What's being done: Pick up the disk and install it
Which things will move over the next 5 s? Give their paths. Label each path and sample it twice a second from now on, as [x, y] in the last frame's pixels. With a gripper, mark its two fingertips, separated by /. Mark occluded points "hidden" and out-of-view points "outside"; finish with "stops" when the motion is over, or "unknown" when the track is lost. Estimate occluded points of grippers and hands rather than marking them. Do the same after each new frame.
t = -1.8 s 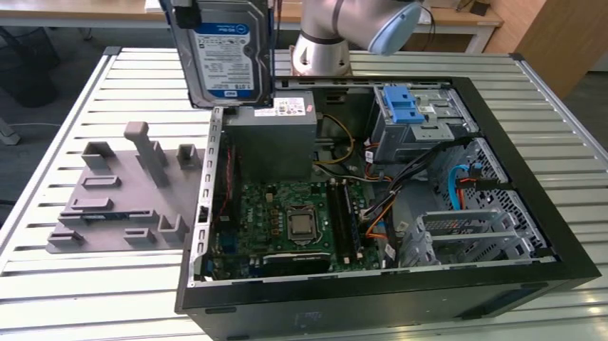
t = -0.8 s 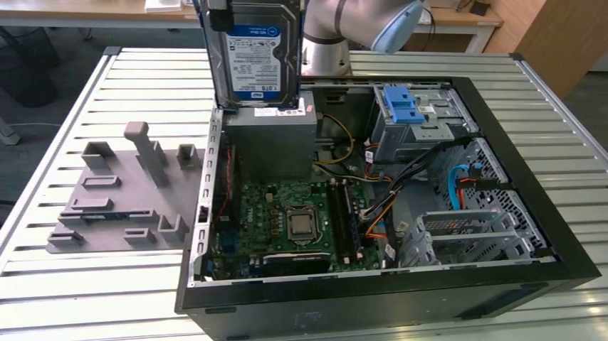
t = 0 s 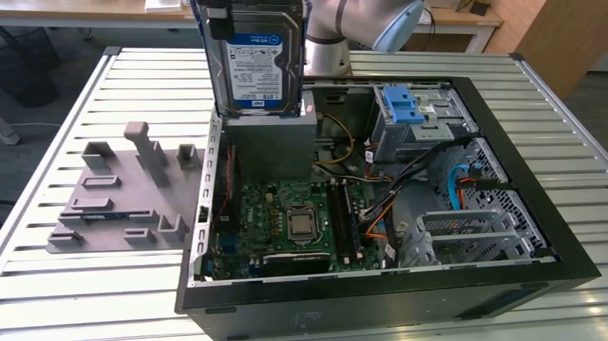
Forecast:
hard disk in blue caddy: [257, 59] [269, 60] [282, 61] [295, 62] [308, 63] [317, 65] [322, 69] stops
gripper: [228, 27]/[226, 39] [241, 29]/[239, 42] [261, 30]/[261, 43] [280, 31]/[281, 43] [285, 32]/[286, 44] [288, 36]/[289, 49] [292, 40]/[293, 53] [297, 41]/[299, 54] stops

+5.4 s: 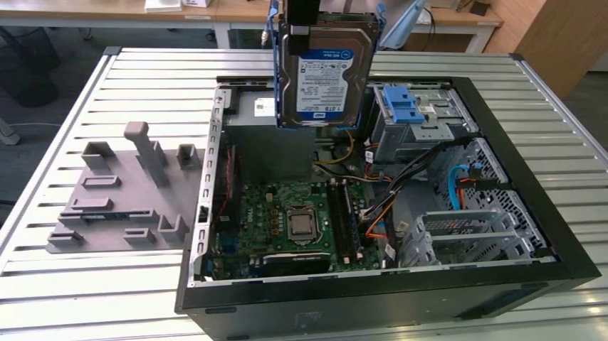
hard disk in blue caddy: [324, 71] [326, 80] [328, 88] [333, 94] [344, 98] [351, 102] [356, 107] [362, 112] [368, 116] [379, 121] [387, 123]
gripper: [298, 41]/[299, 54] [298, 49]/[300, 62] [299, 58]/[301, 73] [301, 66]/[302, 82] [316, 68]/[318, 84] [332, 69]/[335, 84] [334, 71]/[338, 87] [336, 78]/[339, 94] [338, 85]/[341, 103] [345, 90]/[350, 108] [358, 91]/[363, 110]

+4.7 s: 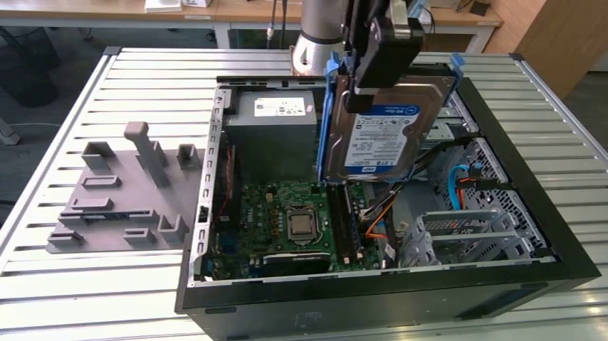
hard disk in blue caddy: [384, 122] [389, 123] [391, 123] [391, 124] [395, 132] [402, 138] [409, 143] [414, 145] [419, 147] [424, 148] [430, 151]
gripper: [351, 91]/[356, 109] [359, 91]/[364, 110] [359, 91]/[364, 110] [360, 93]/[365, 111] [362, 100]/[367, 119] [365, 108]/[370, 128] [375, 111]/[382, 131] [388, 111]/[395, 132] [388, 111]/[395, 132] [389, 114]/[397, 135] [395, 120]/[402, 142]

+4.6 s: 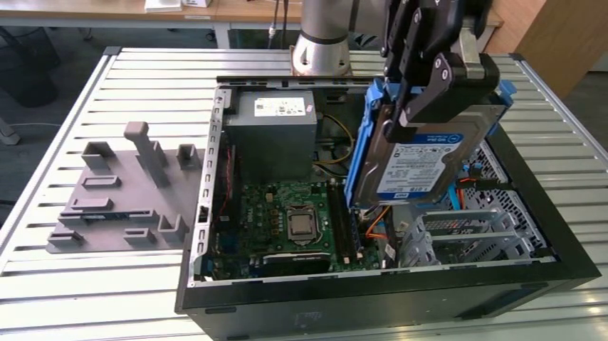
hard disk in blue caddy: [425, 149] [432, 151] [438, 153] [445, 156] [452, 158] [468, 160] [480, 162] [489, 164] [497, 167] [503, 168] [507, 170]
gripper: [390, 115]/[397, 136] [397, 121]/[405, 143] [416, 122]/[426, 144] [418, 123]/[427, 144] [420, 127]/[430, 149] [433, 131]/[443, 153] [452, 132]/[463, 154] [458, 134]/[469, 156] [469, 137]/[481, 159] [476, 139]/[488, 160] [481, 140]/[494, 161]

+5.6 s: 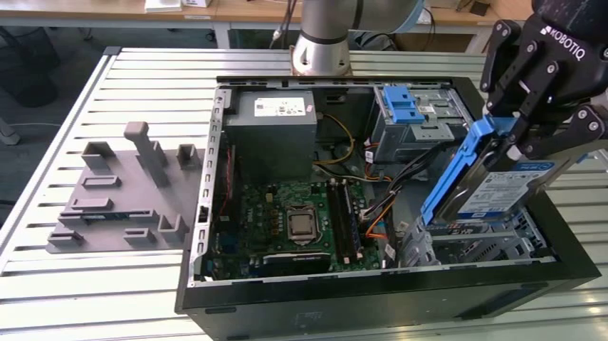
hard disk in blue caddy: [509, 172] [509, 174] [509, 176] [509, 178] [508, 180] [507, 182] [505, 184] [503, 188] [500, 191] [497, 195] [494, 198]
gripper: [483, 143]/[496, 164] [484, 145]/[497, 166] [485, 147]/[498, 169] [485, 149]/[497, 171] [483, 151]/[496, 173] [482, 153]/[495, 174] [480, 155]/[493, 177] [478, 158]/[491, 179] [475, 163]/[487, 184] [472, 167]/[483, 188] [469, 172]/[480, 192]

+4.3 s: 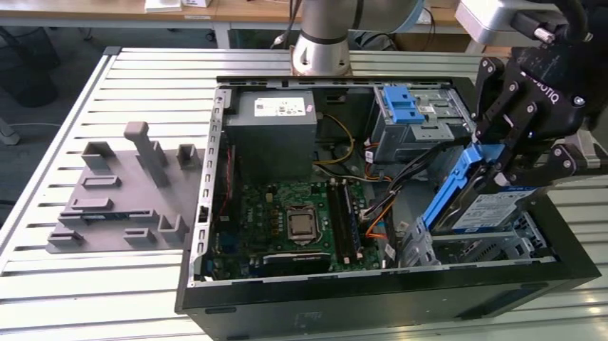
hard disk in blue caddy: [498, 193] [495, 197] [492, 200] [489, 203] [486, 206] [483, 209] [481, 212] [479, 215] [466, 235] [463, 241] [463, 241]
gripper: [473, 165]/[485, 186] [470, 170]/[481, 191] [467, 174]/[478, 195] [464, 179]/[475, 200] [461, 183]/[472, 204] [458, 188]/[468, 208] [457, 190]/[466, 211] [456, 190]/[466, 211] [454, 189]/[467, 215] [452, 197]/[461, 216] [454, 206]/[456, 210]

